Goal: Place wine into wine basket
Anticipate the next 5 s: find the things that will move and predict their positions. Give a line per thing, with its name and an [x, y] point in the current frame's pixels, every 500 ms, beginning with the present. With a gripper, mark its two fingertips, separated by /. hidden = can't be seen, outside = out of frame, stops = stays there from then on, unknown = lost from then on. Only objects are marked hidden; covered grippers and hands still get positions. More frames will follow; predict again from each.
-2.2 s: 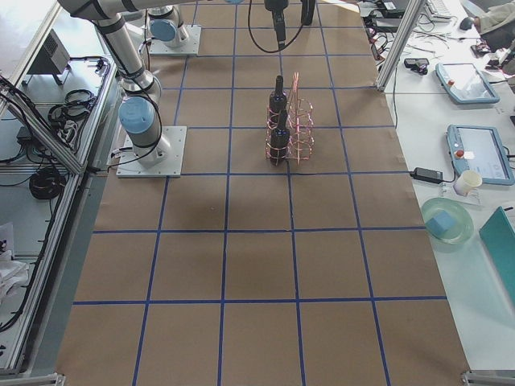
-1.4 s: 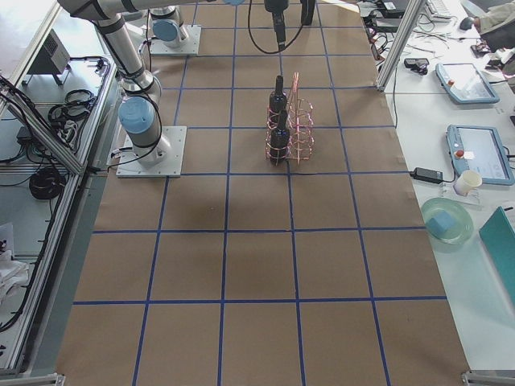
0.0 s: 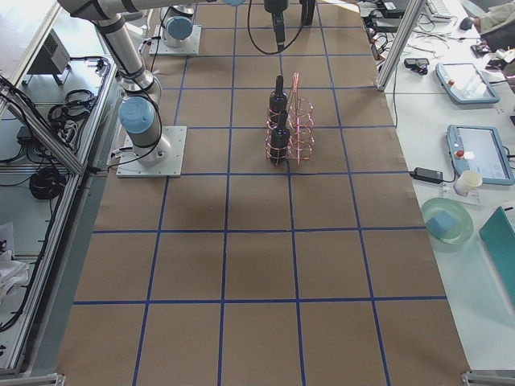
dark wine bottle: [307, 6] [307, 6] [299, 12] [290, 20] [281, 27] [274, 48] [269, 57] [266, 61] stops
robot's left gripper: outside outside outside outside outside/[288, 2] [274, 27]/[276, 31] [270, 34]/[272, 38] [267, 36]/[269, 41] [268, 11]/[275, 21] outside outside

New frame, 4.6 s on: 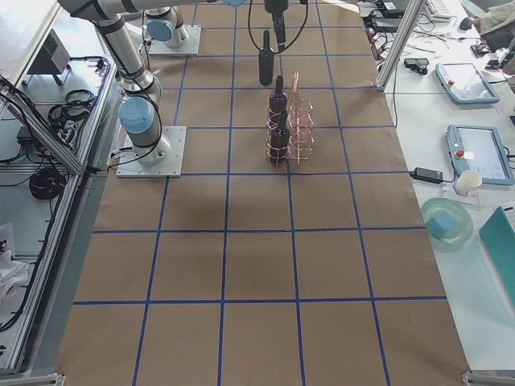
robot's right gripper: [279, 37]/[282, 52] [277, 35]/[279, 50] [267, 20]/[267, 34] [267, 16]/[265, 29] [267, 27]/[265, 40] [267, 33]/[265, 45] [268, 37]/[266, 48] [266, 41]/[265, 51] [265, 43]/[264, 51] [265, 45]/[264, 49] [266, 39]/[265, 43]

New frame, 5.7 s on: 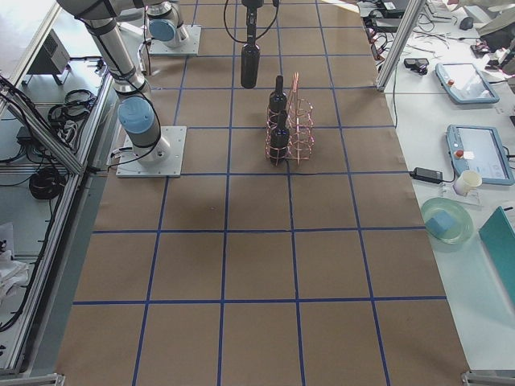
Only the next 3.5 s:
dark wine bottle: [250, 61] [261, 75] [272, 88] [283, 102] [283, 107] [282, 113] stops
robot's right gripper: [247, 42]/[247, 47] [262, 62]/[263, 68] [281, 74]/[282, 80] [284, 79]/[286, 85] [284, 84]/[286, 89] [284, 92]/[285, 97] [281, 99]/[282, 105] [282, 95]/[284, 106]

